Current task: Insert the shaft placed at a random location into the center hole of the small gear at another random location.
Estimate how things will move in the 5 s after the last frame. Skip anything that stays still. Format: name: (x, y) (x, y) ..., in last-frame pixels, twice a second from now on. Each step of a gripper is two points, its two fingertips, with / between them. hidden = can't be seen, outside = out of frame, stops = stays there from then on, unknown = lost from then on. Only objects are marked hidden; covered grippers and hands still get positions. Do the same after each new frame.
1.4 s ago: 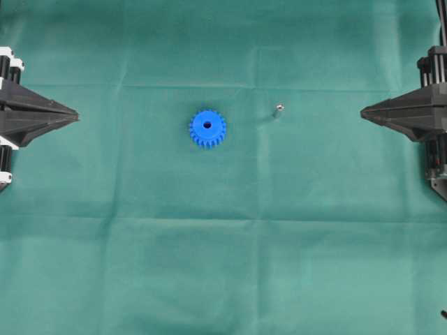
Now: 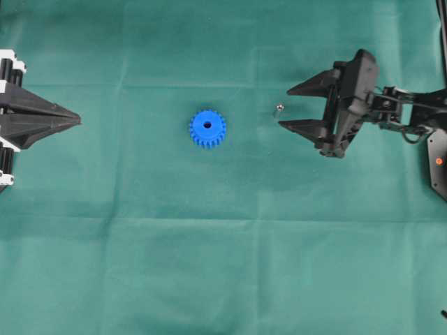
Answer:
small metal shaft: (278, 111) (278, 111) (278, 111) (277, 101) (276, 97) (242, 106) (208, 115) (208, 119) (208, 121) (207, 123) (206, 126)
robot's right gripper: (276, 122)/(284, 87) (270, 120)/(278, 90) (273, 107)/(274, 102) (273, 96)/(275, 91) (272, 93)/(273, 87) (234, 102)/(235, 96) (201, 111)/(202, 105) (201, 115)/(201, 109) (201, 117)/(201, 111) (200, 121)/(201, 115) (199, 123)/(200, 118)

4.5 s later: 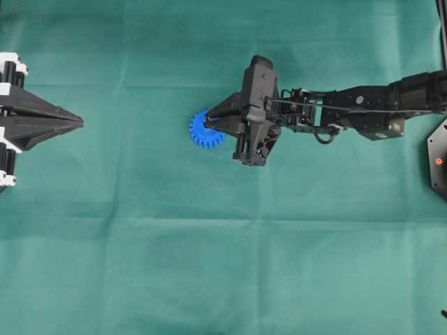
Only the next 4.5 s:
robot's right gripper: (200, 121)/(201, 115) (199, 123)/(200, 118) (199, 123)/(200, 118) (198, 132)/(204, 100) (204, 122)/(209, 87) (238, 125)/(242, 89) (290, 126)/(294, 89) (303, 127)/(306, 89) stops

